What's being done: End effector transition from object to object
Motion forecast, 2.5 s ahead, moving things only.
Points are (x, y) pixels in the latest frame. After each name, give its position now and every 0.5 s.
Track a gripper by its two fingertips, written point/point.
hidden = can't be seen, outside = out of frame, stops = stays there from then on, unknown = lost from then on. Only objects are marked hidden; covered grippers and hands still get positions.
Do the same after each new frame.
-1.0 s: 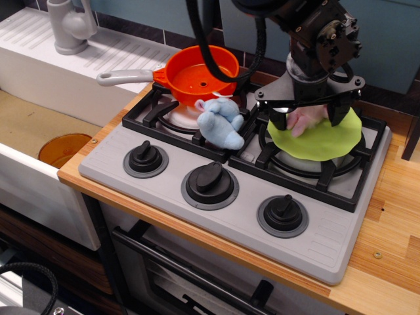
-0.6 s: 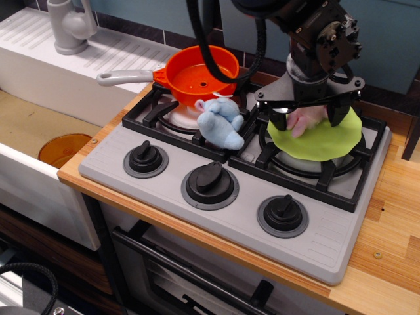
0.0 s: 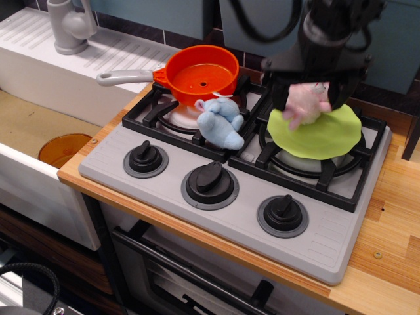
black robot gripper: (279, 110)/(335, 108) (268, 81)/(327, 85) (215, 51)/(272, 56) (198, 72)/(252, 77) (181, 114)/(235, 116) (188, 138)/(242, 137)

